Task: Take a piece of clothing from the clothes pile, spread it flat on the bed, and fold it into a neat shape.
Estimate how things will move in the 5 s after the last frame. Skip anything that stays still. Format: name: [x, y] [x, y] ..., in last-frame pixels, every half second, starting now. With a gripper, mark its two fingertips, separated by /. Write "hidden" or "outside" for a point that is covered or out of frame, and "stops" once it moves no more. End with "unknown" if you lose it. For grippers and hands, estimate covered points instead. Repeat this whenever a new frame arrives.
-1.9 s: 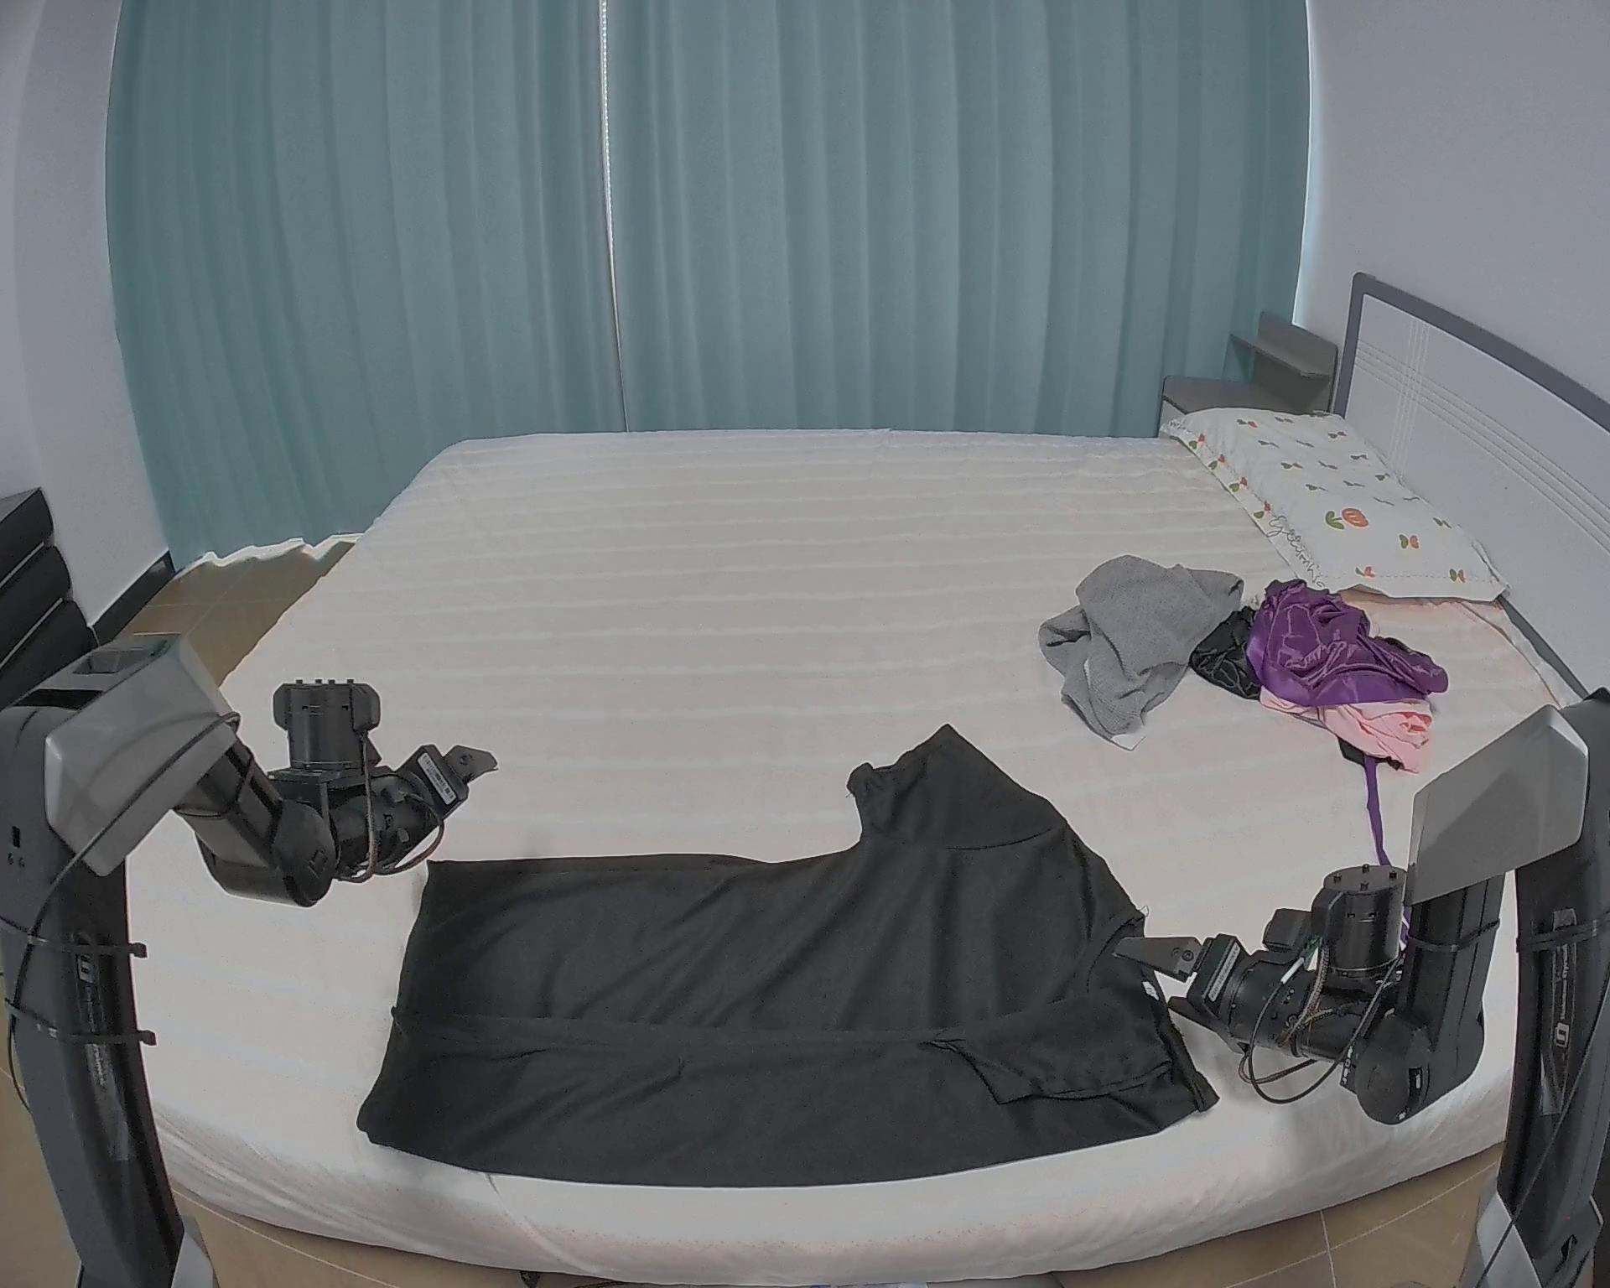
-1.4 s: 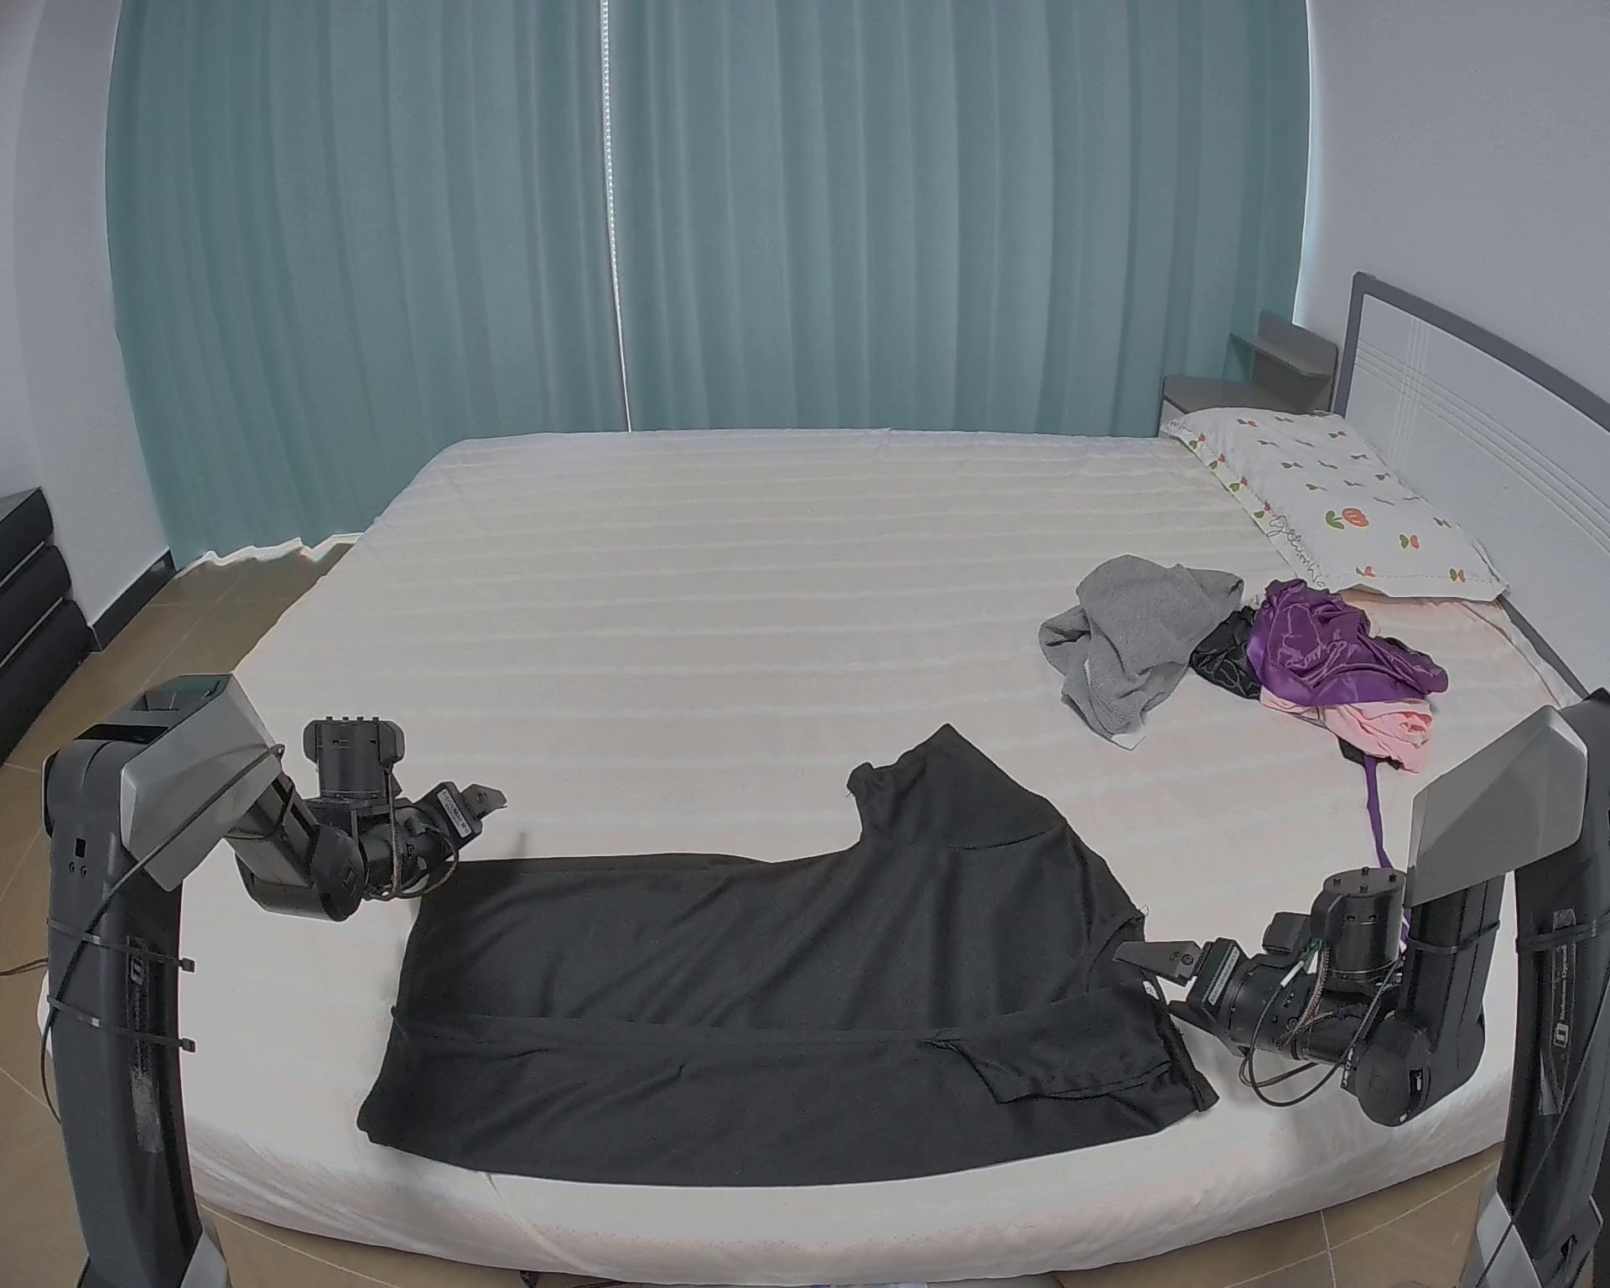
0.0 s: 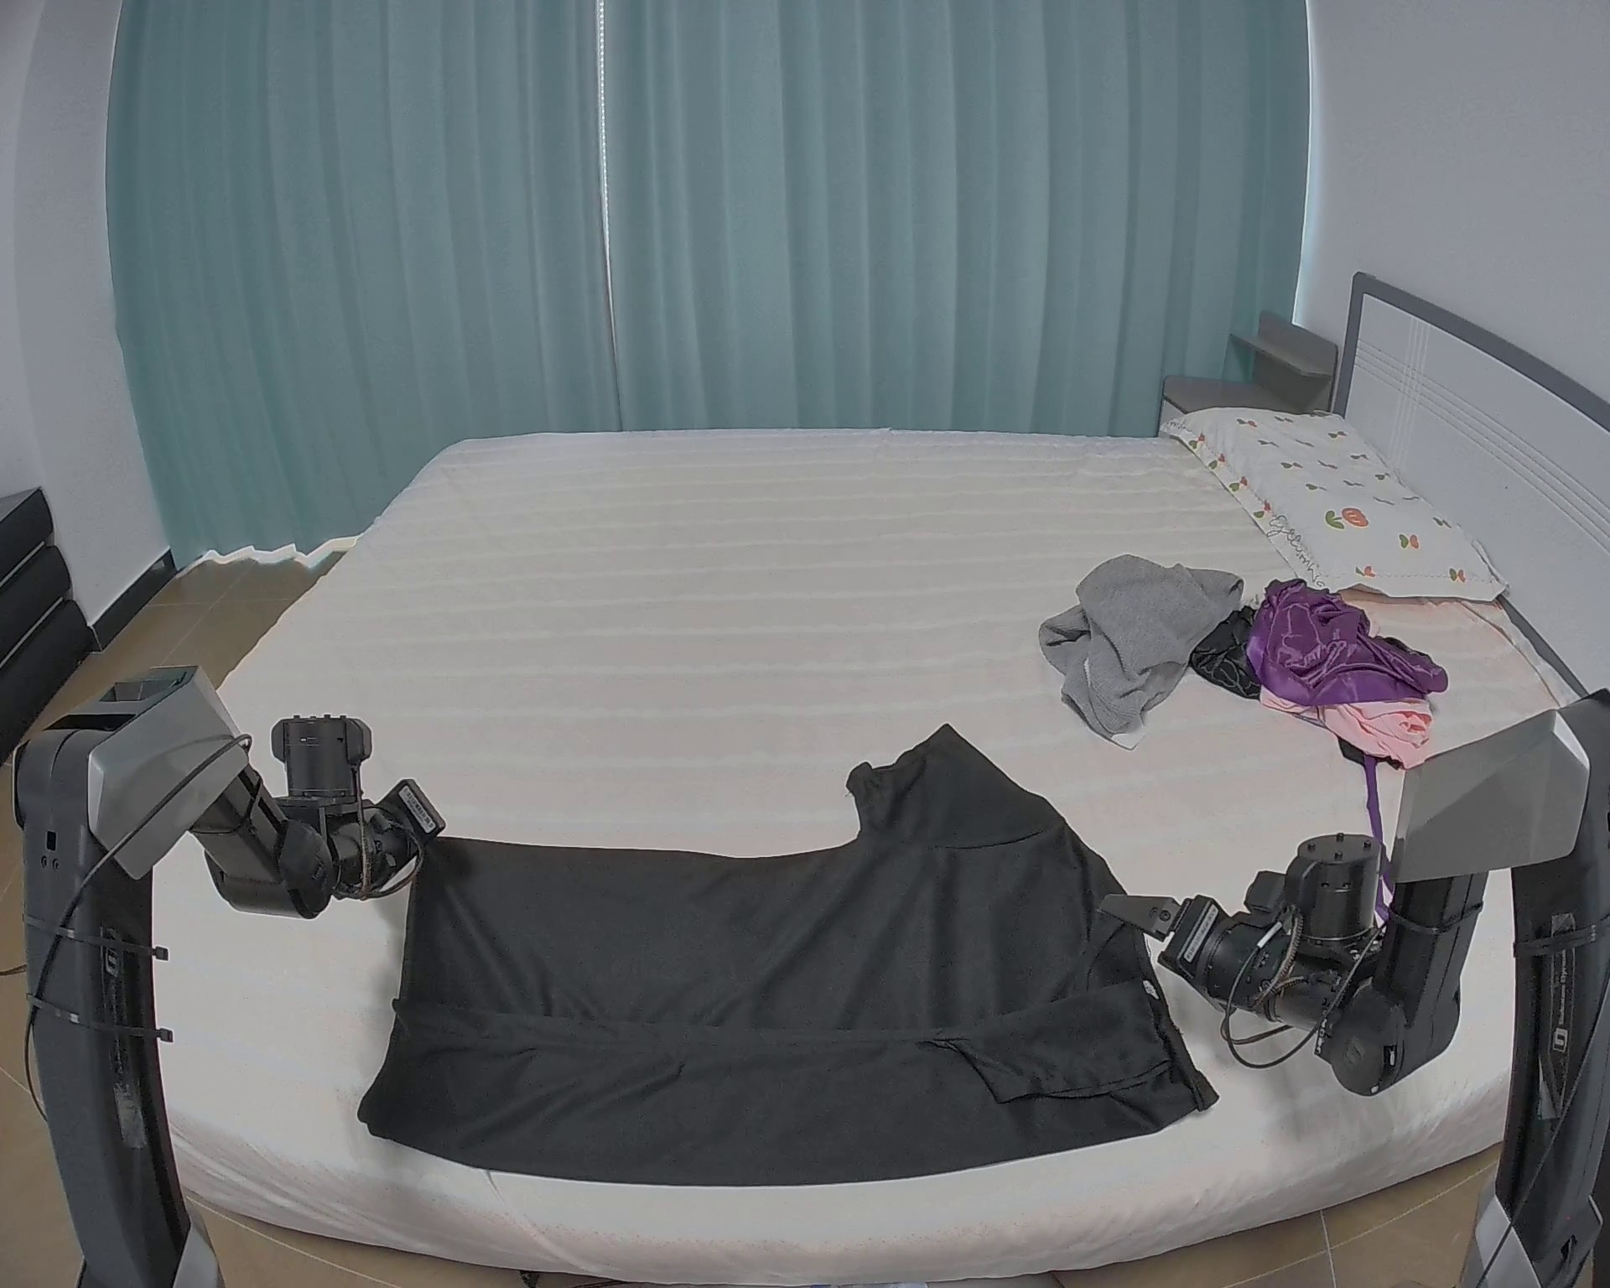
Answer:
robot's right gripper: [1109, 905]/[1163, 957] [1070, 828]/[1138, 877] [1039, 764]/[1114, 812] [1004, 760]/[1080, 804] [1000, 774]/[1076, 816] [1041, 794]/[1045, 797] [1063, 785]/[1067, 787] [1077, 764]/[1081, 767] [1004, 767]/[1078, 811] [1018, 798]/[1041, 811] [1037, 795]/[1041, 797]

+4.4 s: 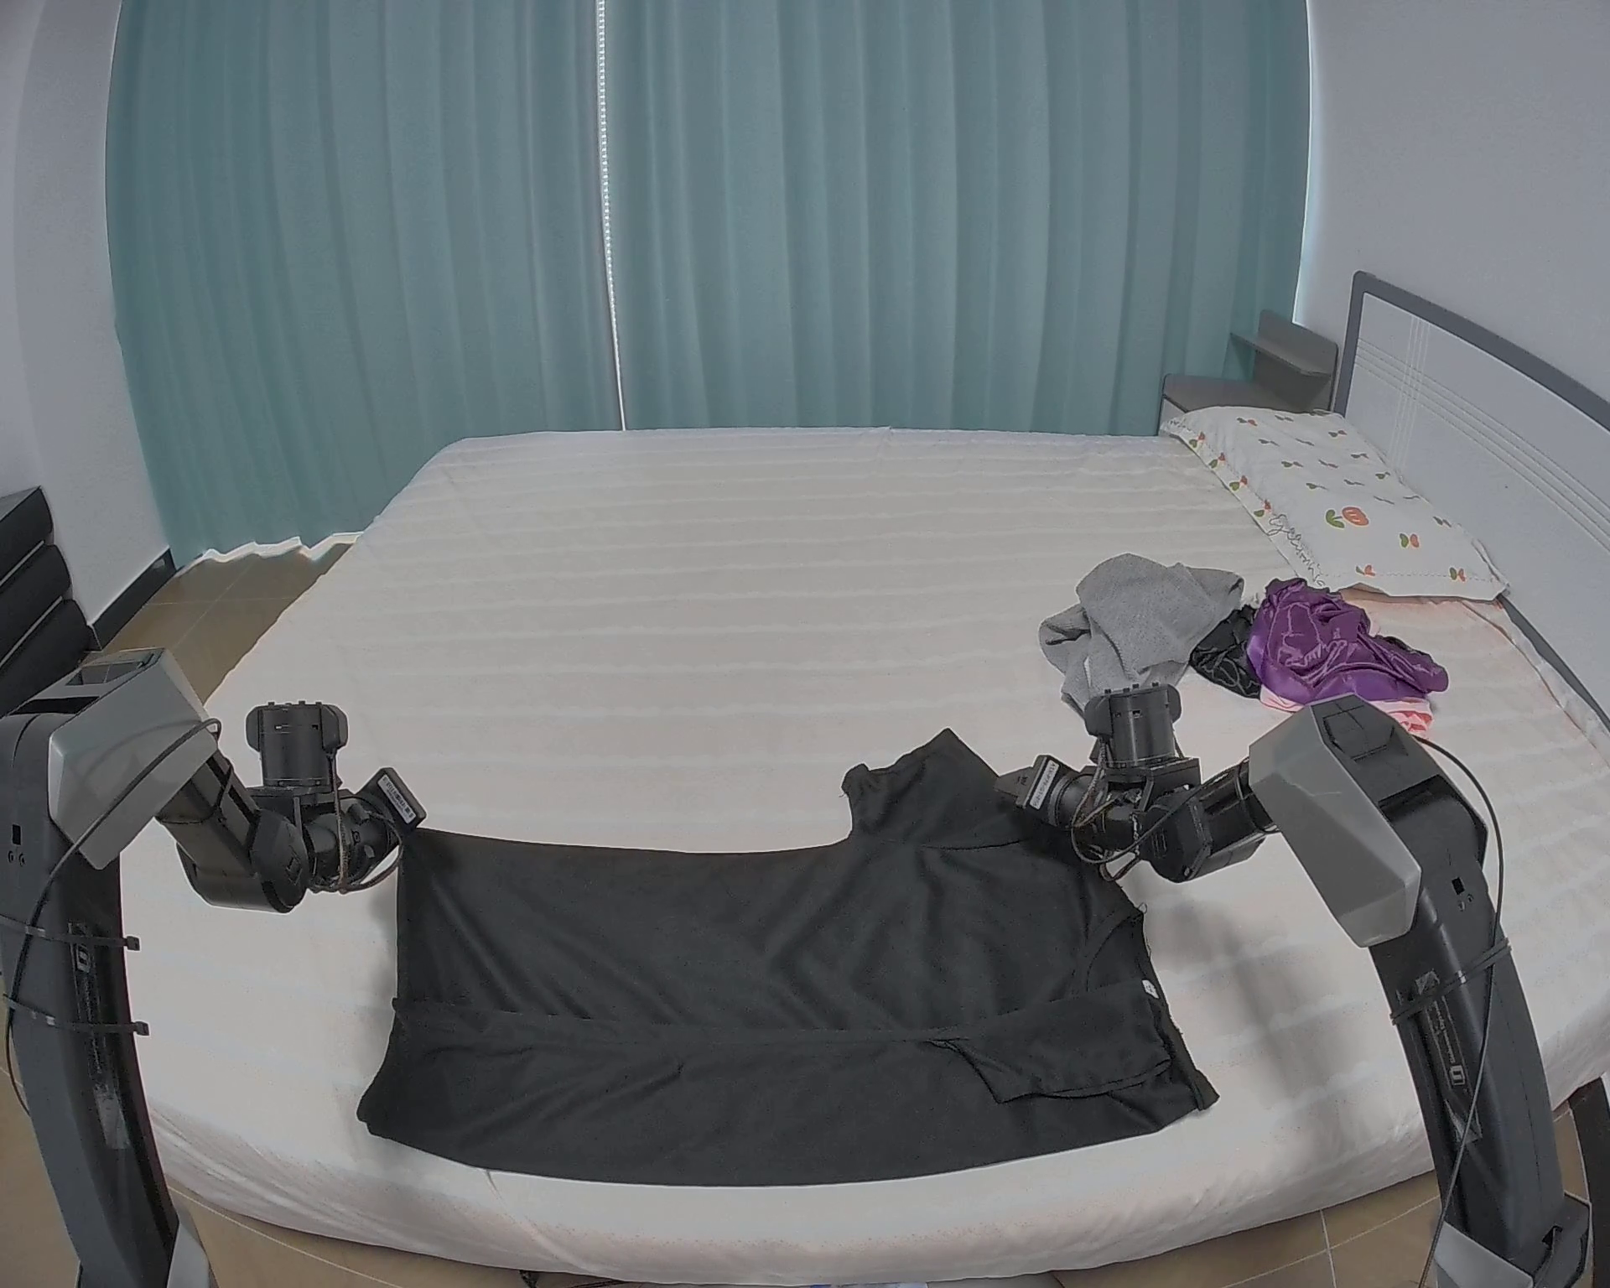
black T-shirt: [795, 981] [795, 981] [794, 980] [790, 978] [787, 975] [786, 976] [787, 983] [787, 994] [788, 1010] [791, 1027] [792, 1037]
robot's left gripper: [405, 825]/[409, 820] [406, 828]/[411, 824] [402, 817]/[406, 812] [394, 798]/[398, 794] [389, 798]/[393, 793] [390, 799]/[395, 795] [391, 816]/[395, 811] [386, 831]/[390, 827] [373, 861]/[378, 857] [373, 920]/[378, 916] [372, 969]/[377, 965]
robot's right gripper: [1004, 786]/[1056, 816] [1036, 801]/[1040, 803] [1049, 767]/[1053, 769] [1073, 738]/[1076, 741] [1084, 743]/[1088, 746] [1087, 747]/[1091, 750] [1094, 769]/[1098, 772] [1097, 795]/[1101, 798] [1111, 828]/[1115, 831] [1124, 886]/[1128, 889] [1125, 950]/[1129, 952]

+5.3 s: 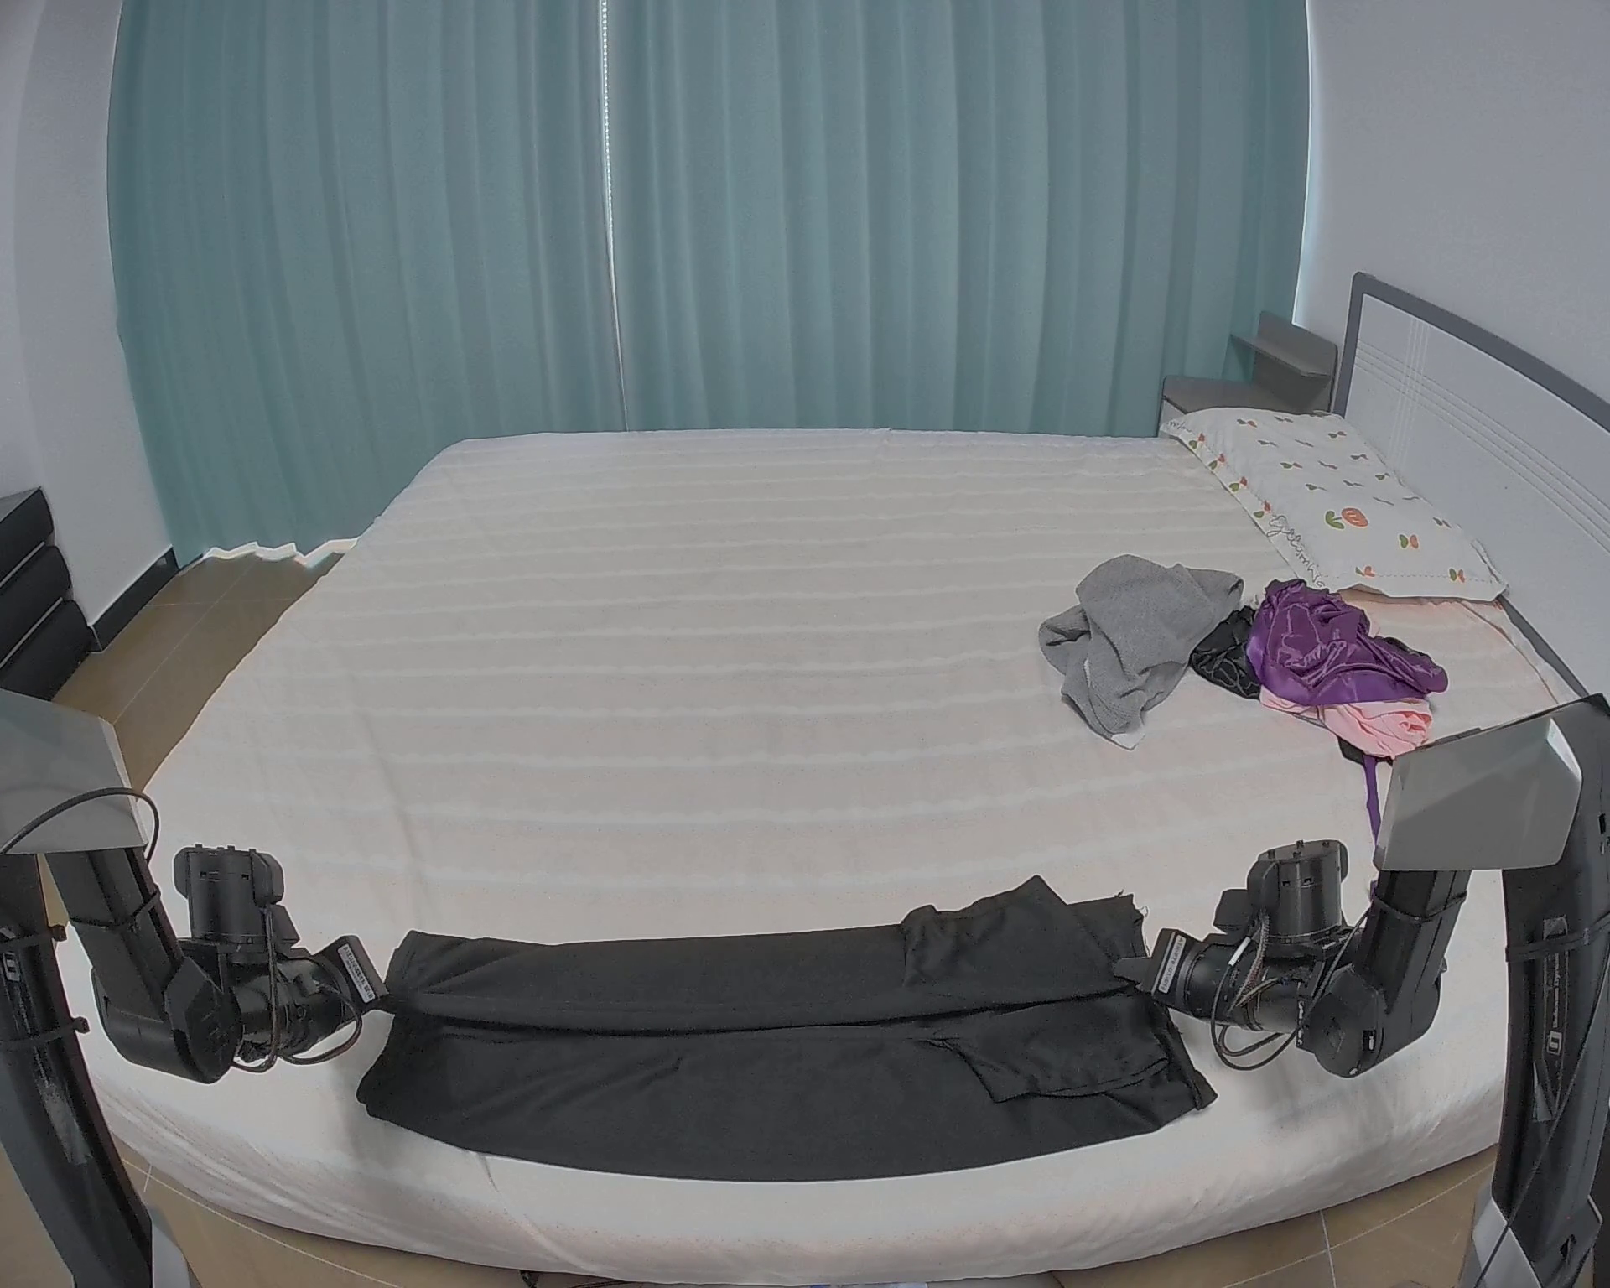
robot's left gripper: [374, 989]/[379, 985] [356, 1022]/[418, 986] [356, 947]/[428, 892] [397, 946]/[472, 895] [427, 940]/[444, 928] [411, 923]/[416, 920] [402, 912]/[406, 909] [399, 913]/[403, 909] [401, 918]/[405, 914] [404, 921]/[408, 917] [373, 948]/[441, 891]
robot's right gripper: [1125, 966]/[1129, 968] [1109, 956]/[1155, 975] [1106, 875]/[1166, 927] [1110, 875]/[1168, 928] [1109, 881]/[1167, 933] [1110, 875]/[1170, 926] [1102, 868]/[1164, 920] [1084, 865]/[1149, 916] [1116, 899]/[1121, 902] [1133, 886]/[1137, 889] [1107, 848]/[1170, 902]

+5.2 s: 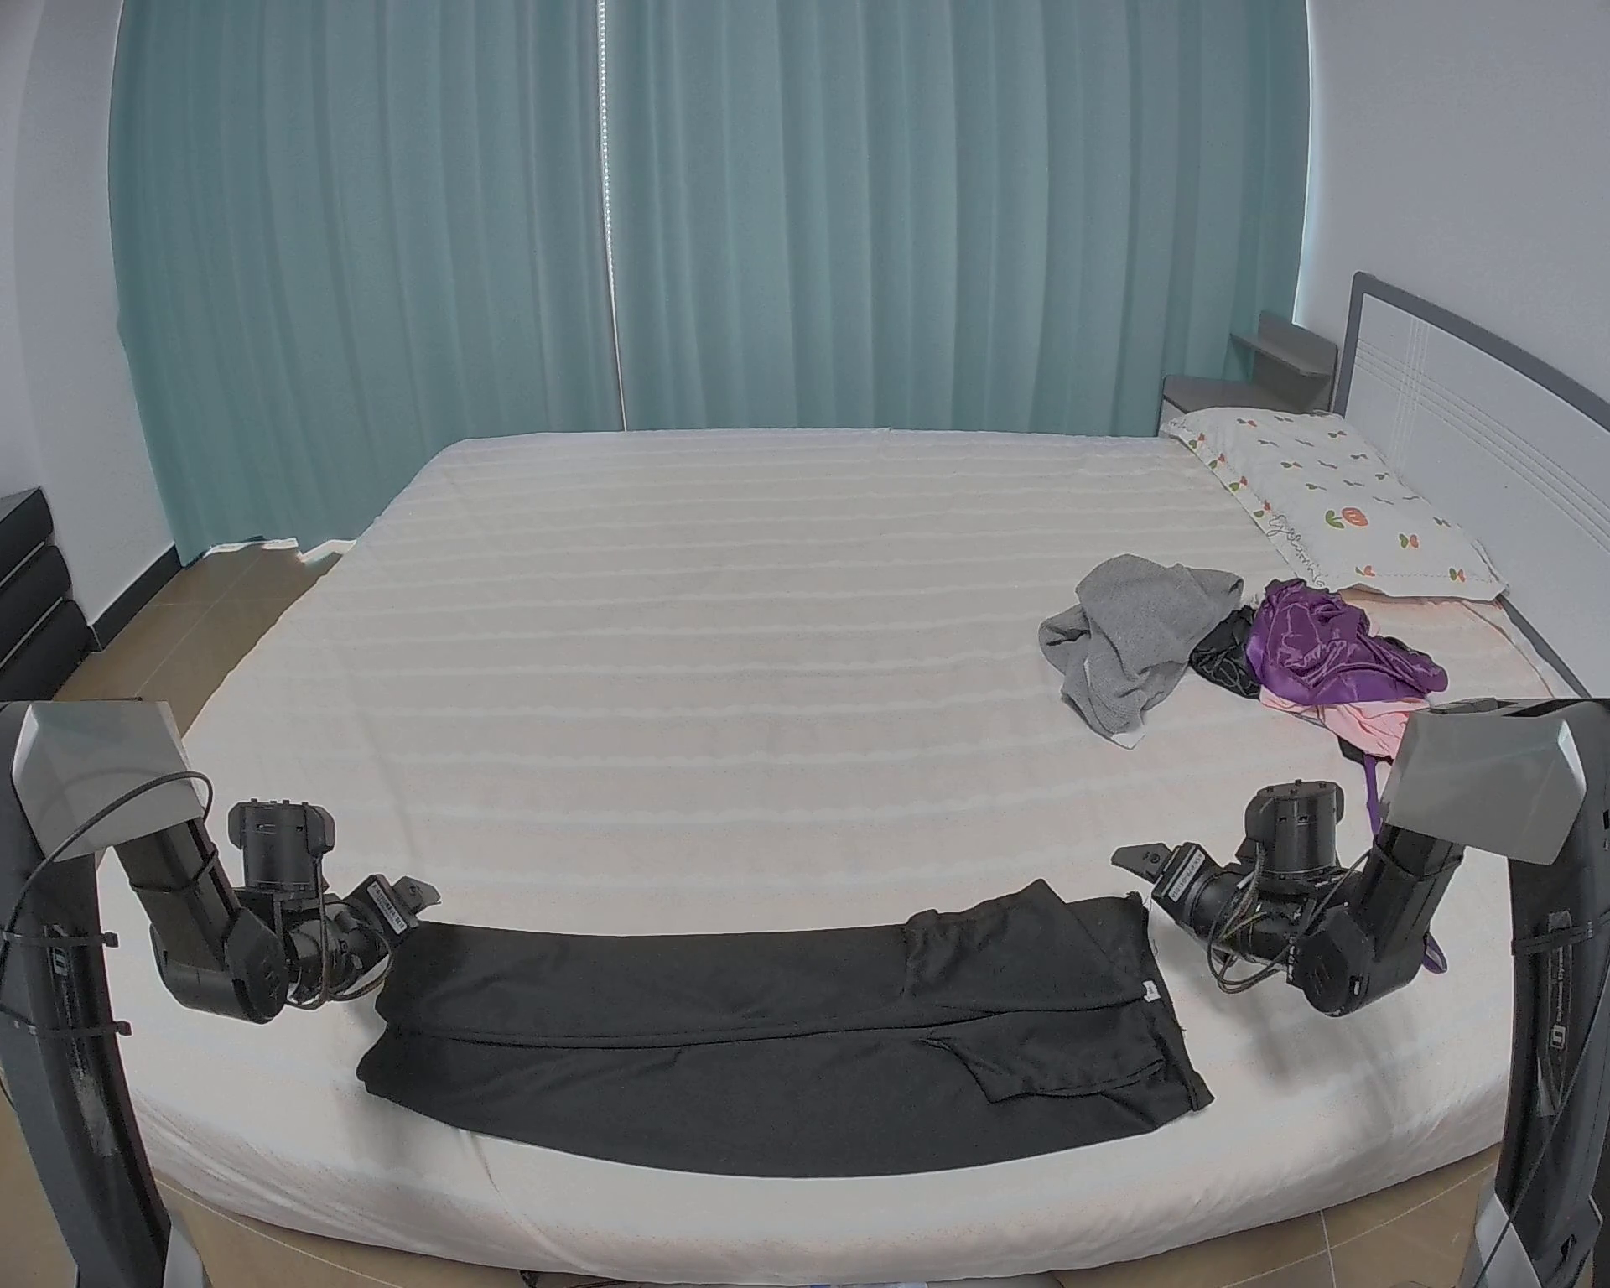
black T-shirt: [790, 1036] [793, 1008] [795, 985] stops
robot's left gripper: [363, 959]/[432, 899] [352, 1013]/[421, 950] [352, 1052]/[426, 994] [388, 1016]/[409, 1002] [395, 1017]/[400, 1014] [395, 1017]/[399, 1013] [395, 1017]/[400, 1013] [395, 1019]/[400, 1016] [369, 1046]/[429, 1004] [361, 1021]/[425, 949] [390, 1012]/[443, 931]
robot's right gripper: [1121, 859]/[1181, 920] [1136, 885]/[1195, 953] [1125, 903]/[1186, 968] [1107, 955]/[1177, 1014] [1111, 992]/[1191, 1045] [1117, 986]/[1199, 1031] [1181, 1012]/[1186, 1014] [1200, 1010]/[1205, 1012] [1165, 962]/[1242, 1007] [1075, 941]/[1143, 1012] [1038, 967]/[1111, 1033]

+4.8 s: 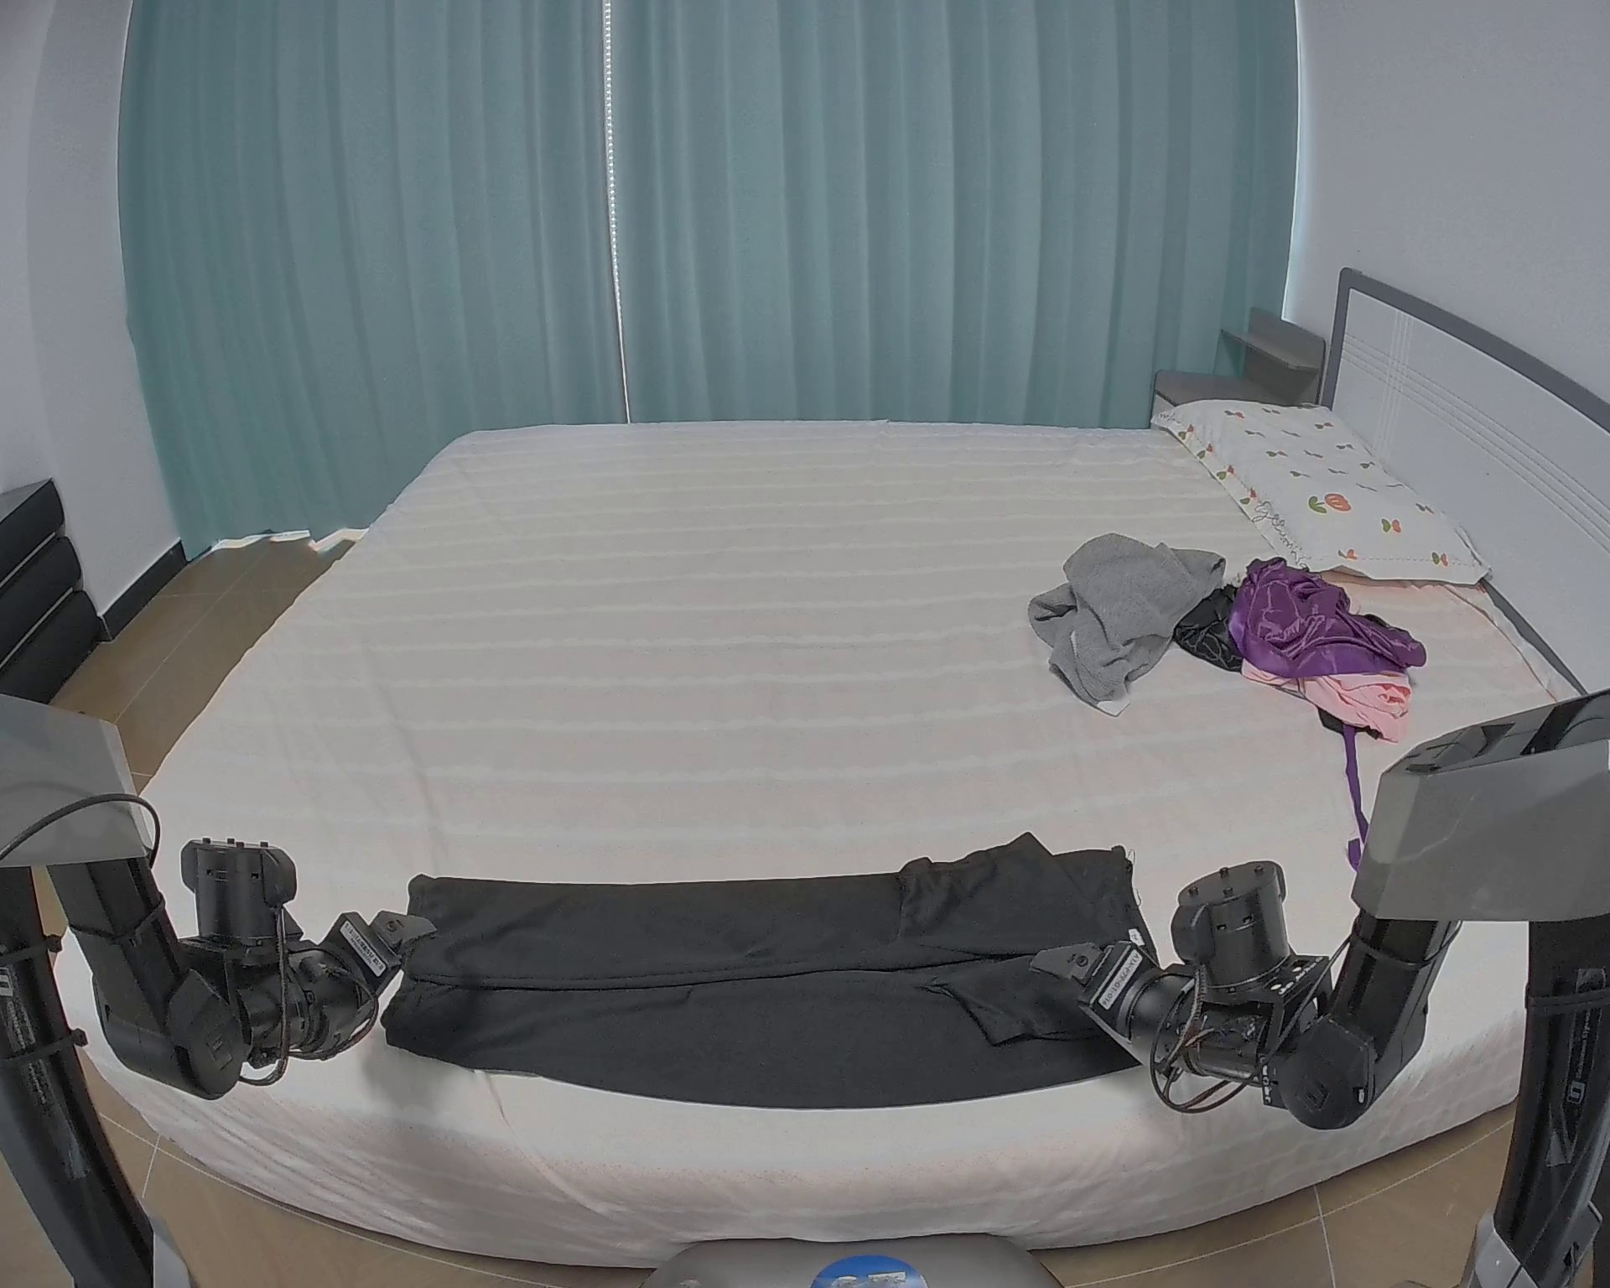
robot's right gripper: [1043, 962]/[1115, 1028] [1033, 979]/[1109, 1043] [1030, 982]/[1107, 1044] [1030, 966]/[1105, 1031] [1028, 961]/[1103, 1027] [1044, 978]/[1102, 1027] [1080, 995]/[1084, 998] [1093, 989]/[1098, 993] [1097, 1023]/[1103, 1029] [1078, 967]/[1158, 1032] [1107, 915]/[1173, 992]

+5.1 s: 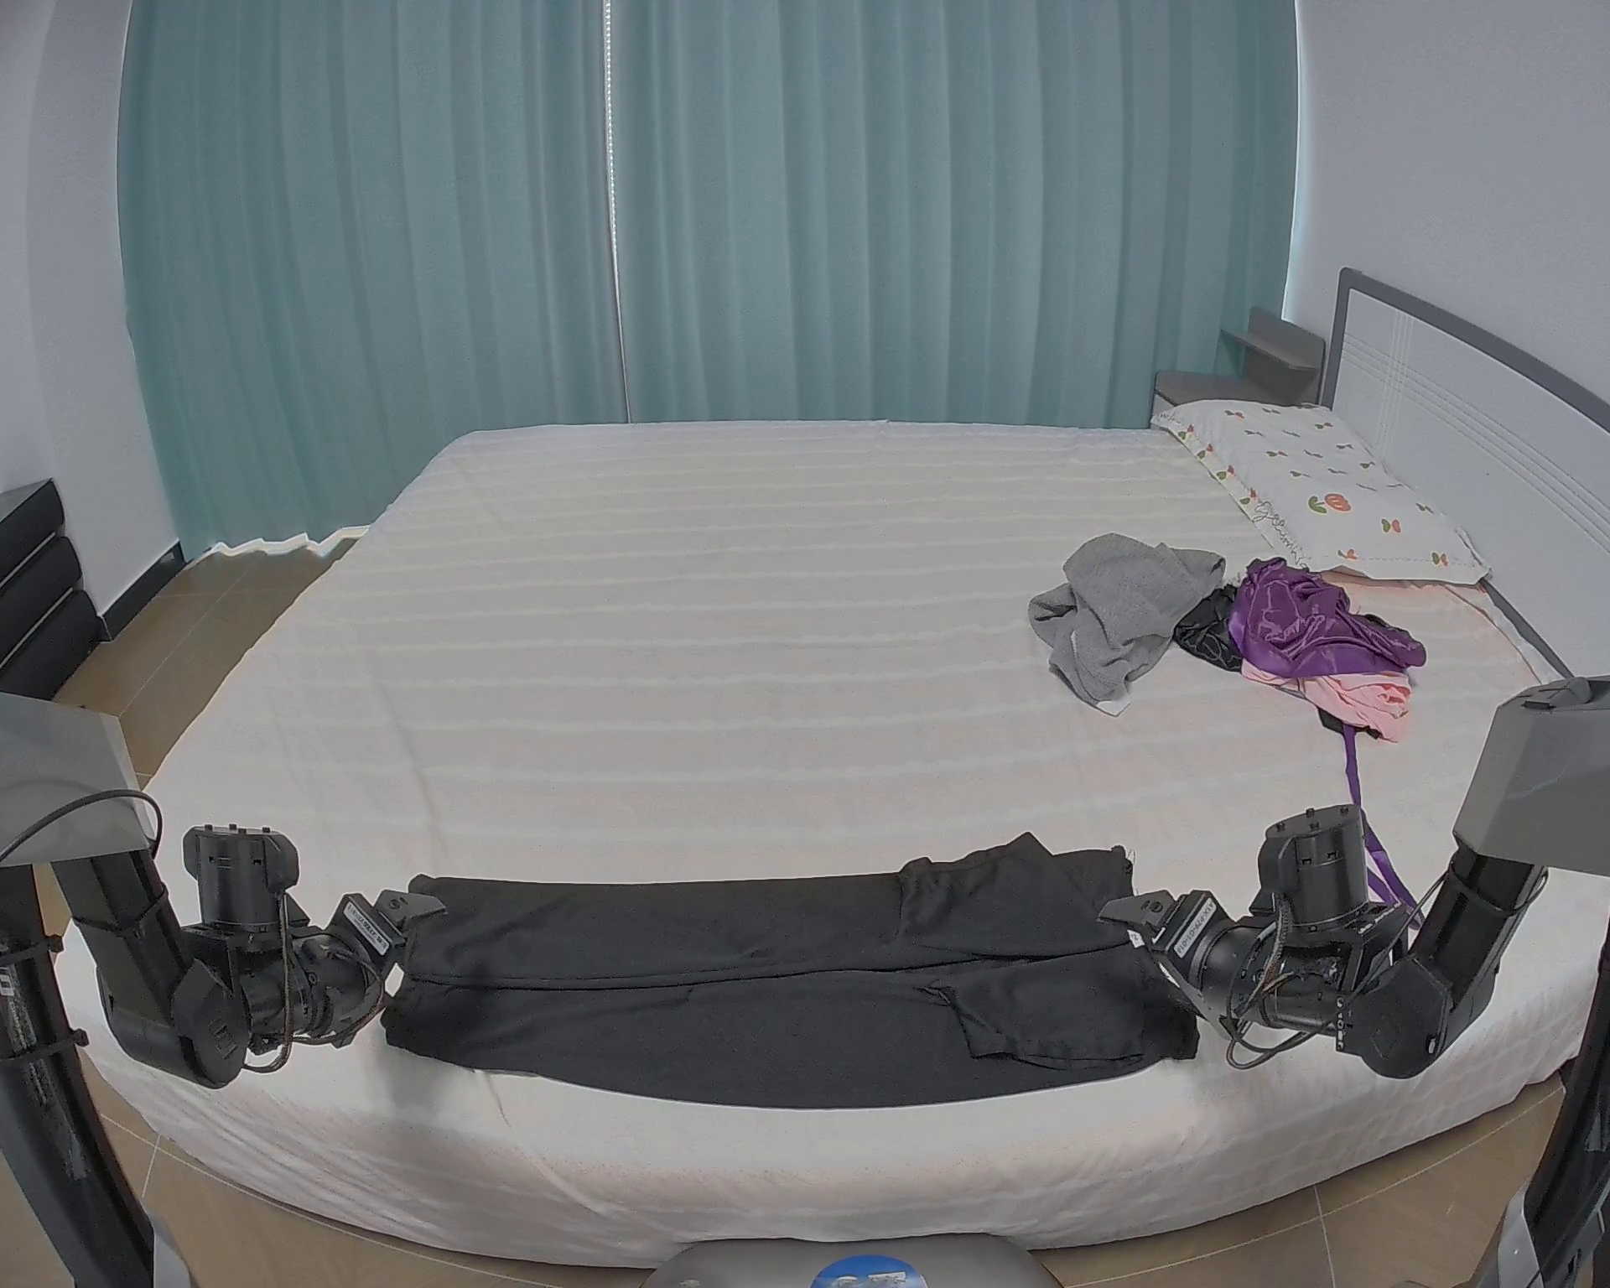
black T-shirt: [797, 981] [814, 986] [830, 991] stops
robot's left gripper: [388, 996]/[439, 911] [389, 994]/[440, 909] [415, 994]/[473, 913] [426, 990]/[498, 924] [443, 945]/[447, 942] [435, 923]/[439, 919] [415, 979]/[483, 911] [424, 987]/[489, 932] [442, 935]/[446, 931] stops
robot's right gripper: [1108, 915]/[1174, 992] [1108, 917]/[1174, 994] [1107, 912]/[1172, 990] [1105, 921]/[1171, 997] [1104, 924]/[1170, 999] [1105, 907]/[1169, 983] [1106, 919]/[1170, 994] [1105, 921]/[1170, 996] [1104, 906]/[1169, 982] [1117, 883]/[1179, 959] [1129, 896]/[1170, 944]

